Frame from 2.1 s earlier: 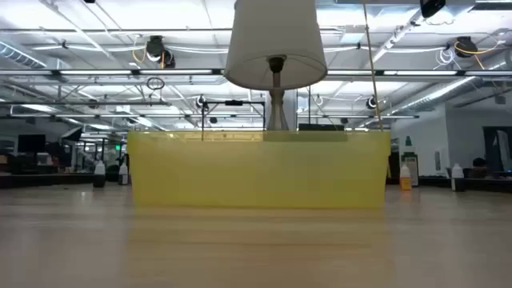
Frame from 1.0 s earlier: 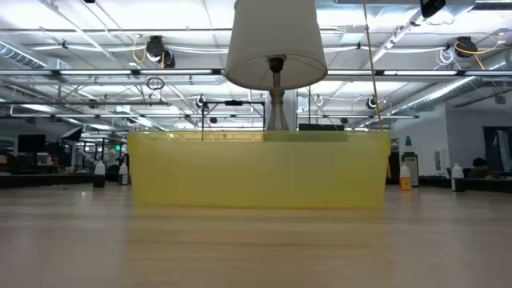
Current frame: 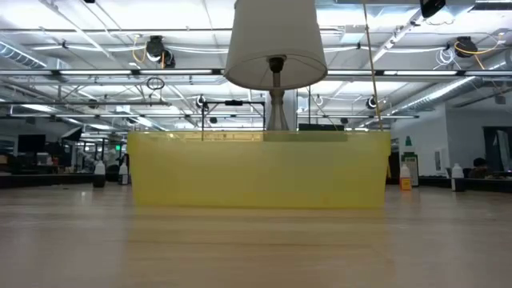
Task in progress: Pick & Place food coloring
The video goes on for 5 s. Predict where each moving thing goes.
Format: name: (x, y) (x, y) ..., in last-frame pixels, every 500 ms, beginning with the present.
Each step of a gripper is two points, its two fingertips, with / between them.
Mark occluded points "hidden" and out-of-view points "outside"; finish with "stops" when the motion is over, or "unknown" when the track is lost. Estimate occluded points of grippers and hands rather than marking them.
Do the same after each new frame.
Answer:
robot's right gripper: outside outside outside outside outside outside outside outside (395, 62)/(390, 73) outside outside

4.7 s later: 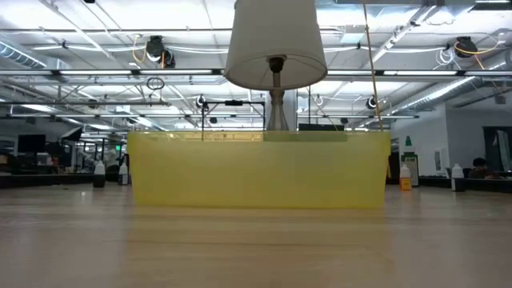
robot's right gripper: outside outside outside outside outside outside outside outside outside (494, 116)/(494, 119) (321, 59)/(322, 62)

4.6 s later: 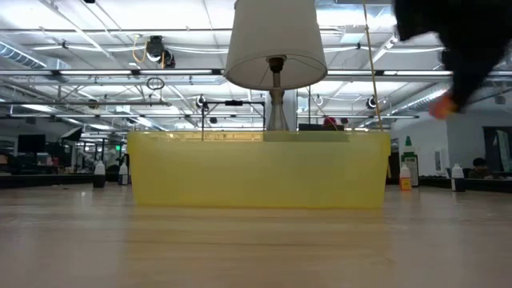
robot's right gripper: (448, 104)/(447, 107) (310, 69)/(311, 72) (313, 147)/(312, 147) (342, 115)/(341, 115) outside outside outside outside outside outside outside

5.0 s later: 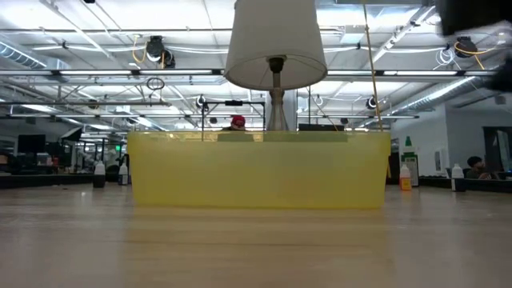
robot's right gripper: outside (299, 22)/(299, 25) (311, 109)/(309, 109) (301, 163)/(299, 162) (321, 180)/(319, 179) (316, 174)/(311, 171) (360, 82)/(361, 96) outside outside stops

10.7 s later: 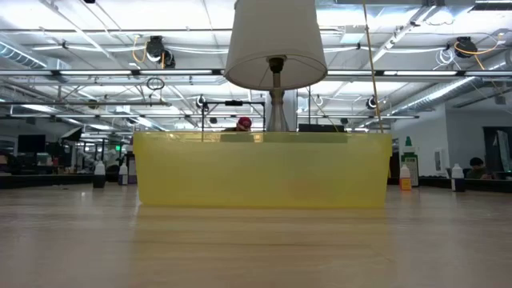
blue food coloring bottle: hidden hidden hidden hidden hidden (499, 150) (423, 80) (340, 54) (317, 98) (345, 133) (369, 150)
robot's right gripper: outside outside outside outside outside (448, 126)/(449, 136) (393, 57)/(392, 70) outside/(310, 3) (292, 88)/(290, 91) (324, 99)/(320, 103) (339, 129)/(335, 132)

